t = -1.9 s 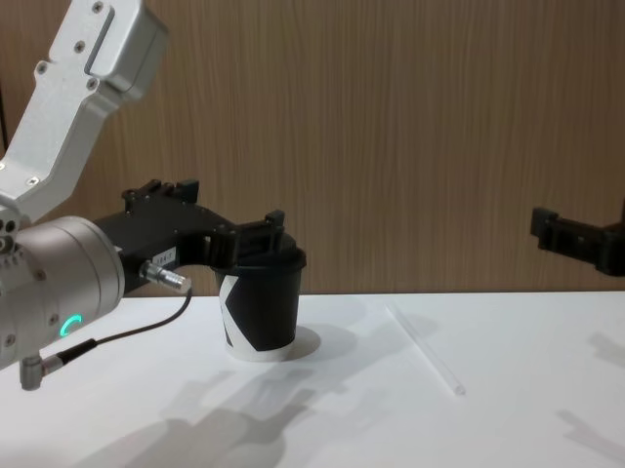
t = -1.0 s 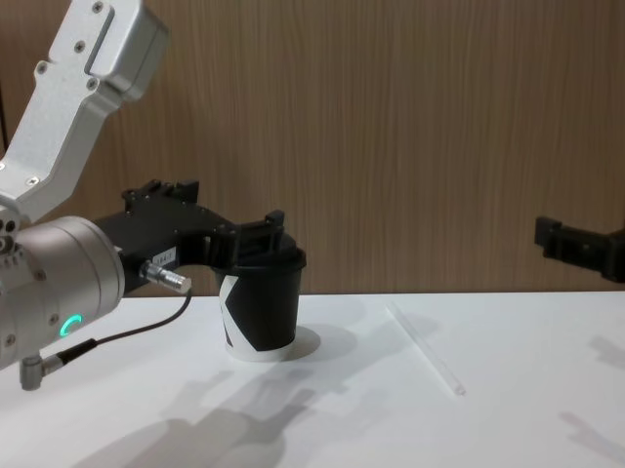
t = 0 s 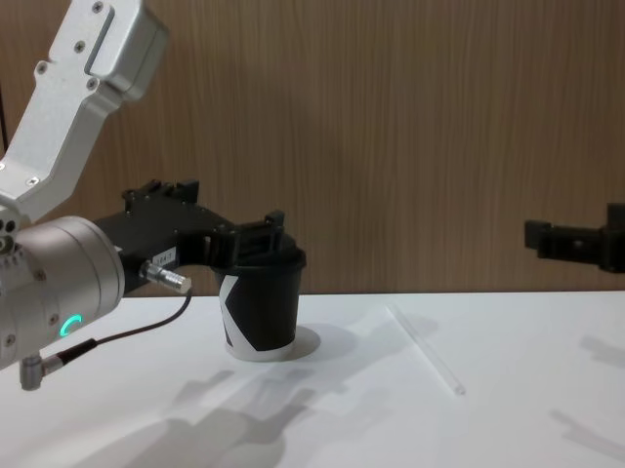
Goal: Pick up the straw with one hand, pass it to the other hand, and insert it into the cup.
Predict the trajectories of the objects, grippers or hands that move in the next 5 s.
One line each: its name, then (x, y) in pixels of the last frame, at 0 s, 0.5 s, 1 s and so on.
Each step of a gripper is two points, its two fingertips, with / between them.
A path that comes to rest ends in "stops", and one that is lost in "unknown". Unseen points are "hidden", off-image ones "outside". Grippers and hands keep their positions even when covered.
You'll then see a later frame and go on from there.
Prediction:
right gripper: (531, 234)/(614, 214) (499, 248)/(582, 234) (466, 269)/(549, 253) (440, 289)/(521, 269) (424, 305)/(504, 285) (417, 321)/(496, 303) (412, 336)/(490, 318) (410, 348)/(488, 331) (408, 361)/(485, 343) (407, 370)/(484, 351) (407, 375)/(483, 358)

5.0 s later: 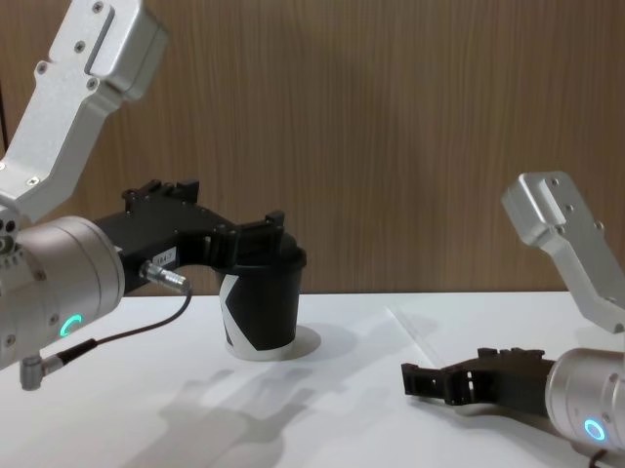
white straw: (425, 349) (425, 349) (425, 349) (425, 349) (423, 348) (419, 347) (416, 346) (420, 333) (427, 310) (435, 288) (432, 227)
right gripper: (407, 375)/(483, 358) (414, 374)/(476, 358) (427, 370)/(463, 361) (433, 369)/(459, 362) (438, 369)/(456, 363) (443, 368)/(453, 364) (445, 368)/(452, 365) (451, 356)/(458, 353) (461, 336)/(469, 333) (472, 316)/(479, 313) (478, 264)/(486, 261)

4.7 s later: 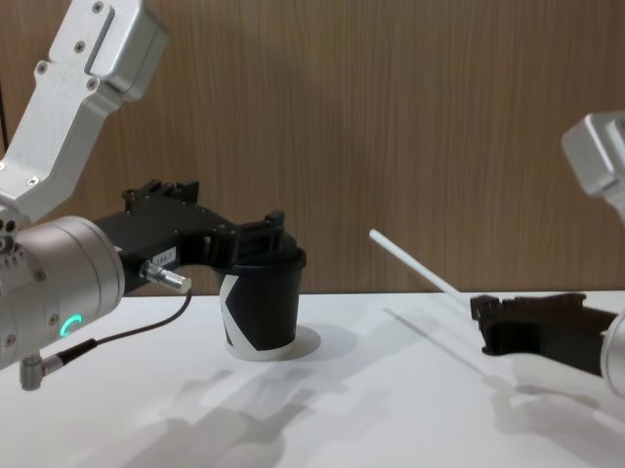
white straw: (437, 279) (428, 193) (418, 107) (420, 62) (430, 43) (439, 23) stops
left gripper: (191, 187)/(277, 218) (191, 187)/(277, 218) (191, 187)/(277, 218) (191, 184)/(277, 214) (191, 180)/(277, 207) (191, 175)/(277, 200) (197, 143)/(281, 147) (225, 86)/(293, 84) (278, 67)/(319, 52) (331, 48)/(345, 19) (371, 33)/(368, 0)
right gripper: (476, 308)/(483, 305) (479, 235)/(487, 231) (482, 162)/(491, 157) (485, 118)/(494, 113) (487, 93)/(496, 88) (489, 68)/(498, 62) stops

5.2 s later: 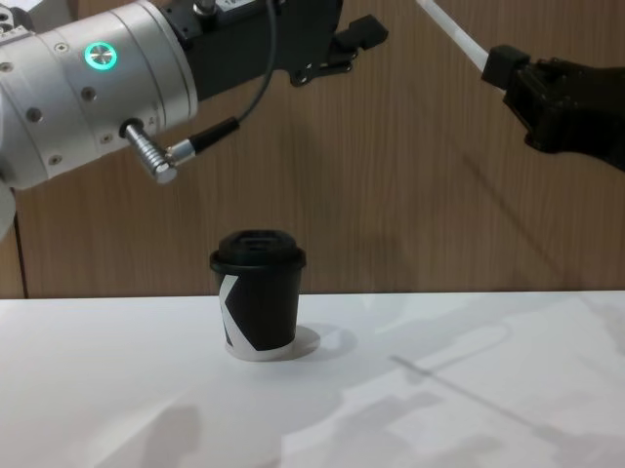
left gripper: (380, 30)/(376, 0) (395, 15)/(393, 0) (405, 19)/(405, 0) (415, 27)/(415, 0) (417, 32)/(417, 0) (418, 31)/(418, 0) (426, 13)/(423, 0) (427, 2)/(424, 0) stops
right gripper: (489, 65)/(498, 59) (489, 65)/(498, 59) (489, 65)/(498, 59) (489, 65)/(498, 59) (489, 65)/(498, 59) (489, 65)/(498, 59) (489, 65)/(498, 59) (489, 65)/(498, 59) (479, 66)/(503, 57) (467, 67)/(510, 54) (448, 71)/(525, 52)

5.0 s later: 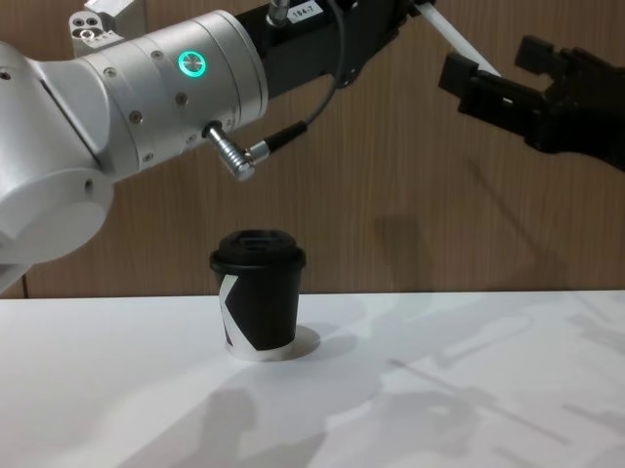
white straw: (440, 20) (400, 24) (349, 22) (293, 28) (245, 47) (243, 53) (258, 68) (271, 91) (278, 113) (283, 123) (286, 129)
left gripper: (427, 0)/(424, 0) (394, 2)/(395, 0) (344, 0)/(349, 0) (288, 5)/(296, 3) (242, 26)/(253, 27) (240, 38)/(251, 40) (254, 59)/(266, 61) (266, 89)/(278, 91) (273, 115)/(285, 117) (277, 130)/(289, 132) (280, 137)/(292, 139)

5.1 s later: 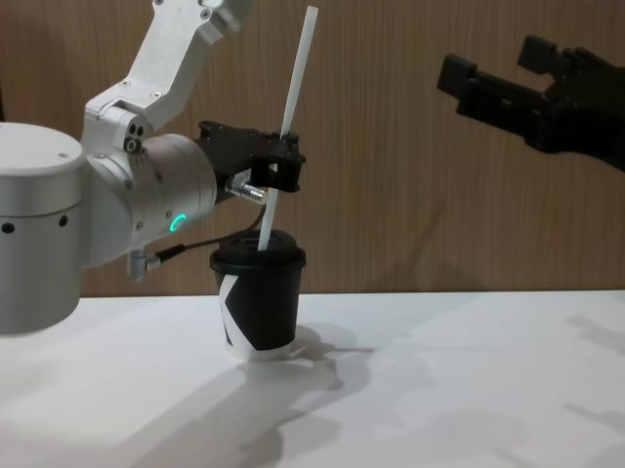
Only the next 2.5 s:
white straw: (286, 130) (287, 139) (260, 244) stops
left gripper: (280, 138)/(292, 140) (279, 137)/(298, 143) (266, 130)/(317, 150) (254, 126)/(330, 155) stops

